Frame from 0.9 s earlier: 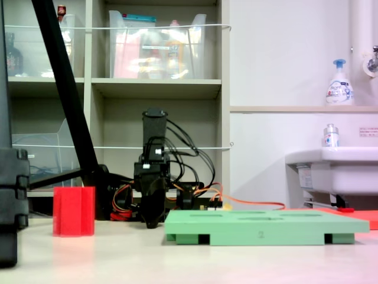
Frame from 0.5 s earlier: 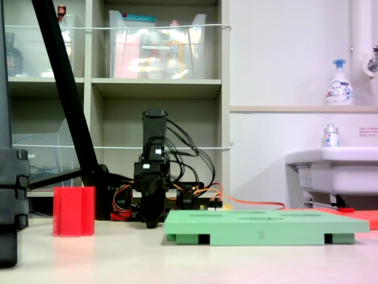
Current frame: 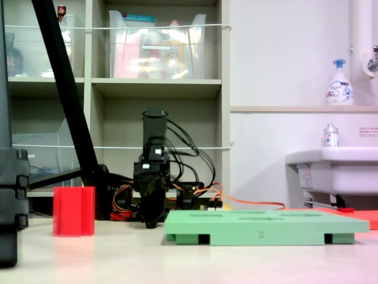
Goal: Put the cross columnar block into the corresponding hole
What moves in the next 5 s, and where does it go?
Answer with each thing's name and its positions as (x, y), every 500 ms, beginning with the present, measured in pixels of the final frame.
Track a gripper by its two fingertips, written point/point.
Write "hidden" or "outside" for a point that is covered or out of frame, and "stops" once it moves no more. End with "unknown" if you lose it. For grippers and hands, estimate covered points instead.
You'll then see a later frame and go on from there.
red cross-shaped block: (74, 211) (74, 211) (74, 211) (74, 211) (74, 211) (75, 211) (83, 206) (112, 188) (159, 178) (214, 182) (238, 189)
black robot gripper: (151, 225)/(152, 227) (120, 206)/(148, 217) (96, 176)/(130, 184) (65, 159)/(116, 178) (39, 167)/(107, 195) (33, 190)/(100, 210) (57, 193)/(106, 202) (91, 175)/(136, 183) (139, 165)/(184, 171) (191, 169)/(239, 172) (213, 175)/(263, 173)

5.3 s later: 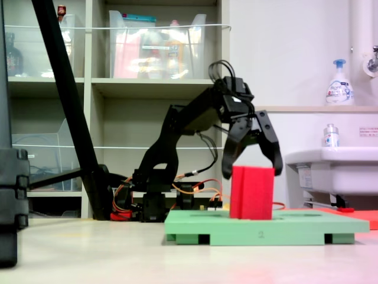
red cross-shaped block: (252, 193) (255, 192) (261, 186) (265, 185) (262, 192) (262, 195) (263, 204) (263, 211) (261, 214) stops
black robot gripper: (227, 178)/(277, 175) (231, 175)/(282, 173) (238, 168)/(287, 166) (242, 167)/(291, 164) (241, 173)/(290, 172) (241, 176)/(291, 176) (241, 188)/(291, 186) (236, 188)/(292, 189) (225, 172)/(296, 180) outside (157, 185)/(161, 189)

